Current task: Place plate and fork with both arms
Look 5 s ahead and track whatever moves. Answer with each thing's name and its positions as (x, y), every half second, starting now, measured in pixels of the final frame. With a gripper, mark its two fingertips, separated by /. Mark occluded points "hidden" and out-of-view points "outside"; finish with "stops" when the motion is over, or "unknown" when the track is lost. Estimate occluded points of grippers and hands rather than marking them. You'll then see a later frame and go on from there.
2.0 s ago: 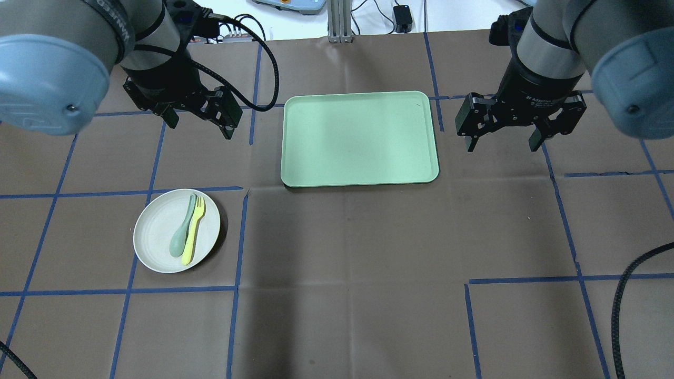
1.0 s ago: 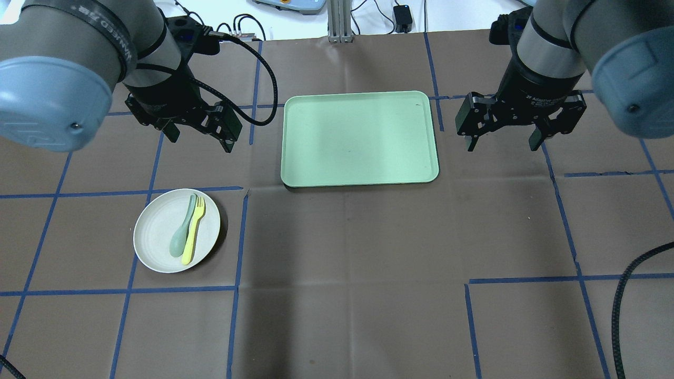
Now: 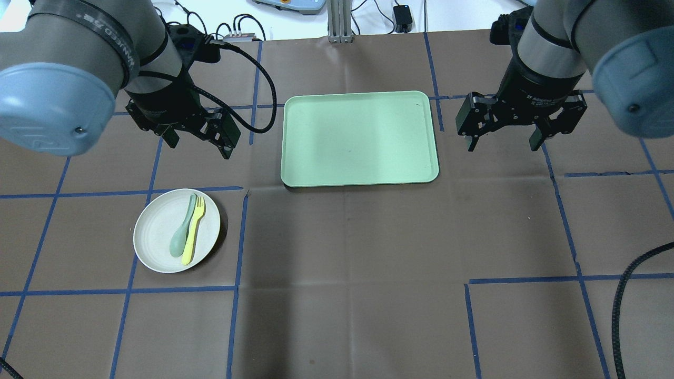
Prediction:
white round plate: (177, 231) (177, 231) (177, 231) (177, 231) (177, 231) (177, 231) (177, 231) (177, 231) (181, 231) (209, 207) (265, 165)
yellow fork: (194, 230) (194, 230) (194, 230) (194, 230) (194, 230) (194, 230) (194, 230) (194, 230) (197, 231) (225, 206) (280, 164)
pale green spoon: (182, 227) (182, 227) (182, 227) (182, 227) (182, 227) (182, 227) (182, 227) (183, 228) (186, 227) (213, 203) (268, 163)
robot's left gripper: (177, 145)/(226, 154) (152, 174)/(196, 185) (119, 200)/(162, 204) (114, 213)/(152, 215) (116, 227)/(147, 226) (122, 226)/(148, 225) (127, 229)/(147, 229) (138, 233)/(145, 233) (143, 231)/(144, 231) (161, 212)/(162, 211) (224, 176)/(225, 175)

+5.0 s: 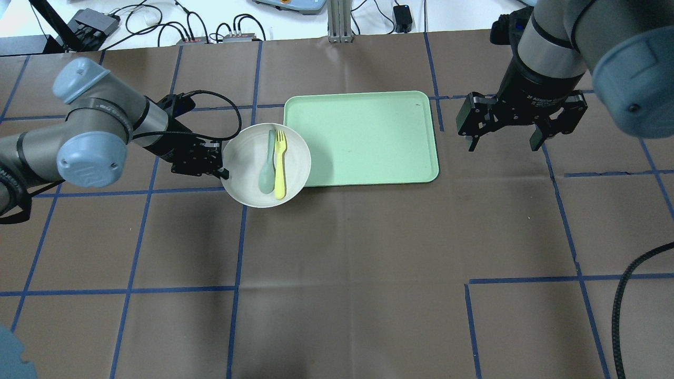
white round plate: (265, 165) (322, 142) (341, 131) (343, 131) stops
yellow fork: (280, 164) (331, 141) (351, 131) (353, 131) stops
pale green spoon: (268, 163) (321, 141) (340, 131) (342, 131) stops
robot's left gripper: (224, 176)/(225, 175) (284, 153)/(285, 153) (302, 144)/(303, 143) (309, 142)/(310, 142) (308, 145)/(315, 142) (288, 138)/(316, 124) (239, 127)/(282, 114) (187, 131)/(241, 129) (182, 156)/(236, 157) stops
robot's right gripper: (473, 146)/(530, 145) (473, 146)/(530, 145) (473, 146)/(530, 146) (472, 146)/(530, 146) (473, 145)/(530, 146) (473, 146)/(530, 146) (472, 146)/(530, 146) (470, 145)/(527, 145) (466, 134)/(522, 134) (420, 108)/(472, 107) (360, 98)/(405, 97)

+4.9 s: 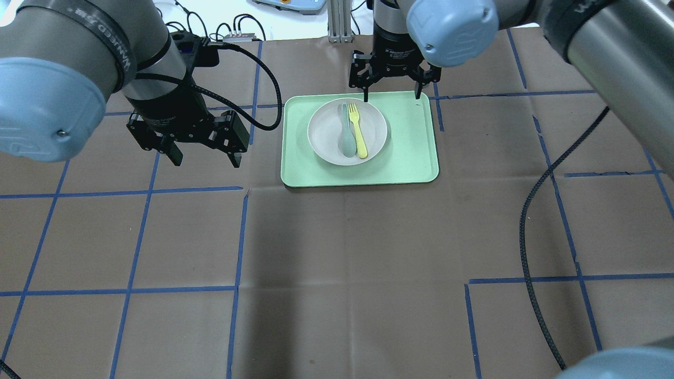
yellow fork: (358, 131) (358, 131) (358, 131) (358, 131) (358, 131) (358, 131) (359, 131) (363, 130) (363, 124) (367, 118) (402, 116)
robot's right gripper: (371, 98)/(417, 95) (351, 104)/(392, 103) (347, 108)/(383, 108) (354, 120)/(377, 119) (356, 126)/(375, 126) (355, 130)/(374, 129) (356, 132)/(374, 131) (362, 131)/(369, 131) (364, 126)/(367, 126) (365, 118)/(369, 118) (404, 113)/(407, 113)

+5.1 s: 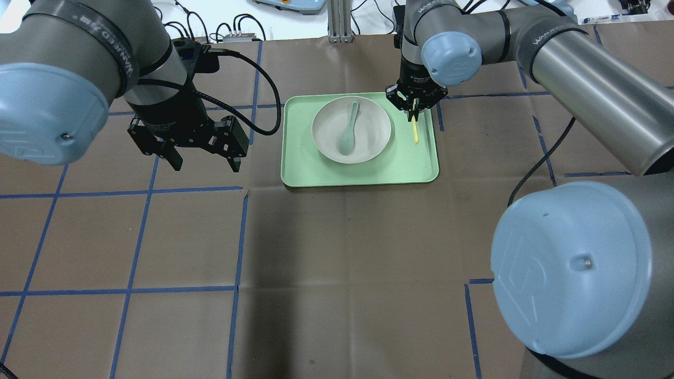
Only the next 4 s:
robot's right gripper: (412, 116)/(415, 116) (410, 125)/(414, 124) (407, 127)/(413, 127) (403, 125)/(421, 124) (401, 108)/(438, 106) (430, 97)/(474, 93) (458, 119)/(508, 114) (473, 139)/(528, 135) (473, 142)/(530, 138)

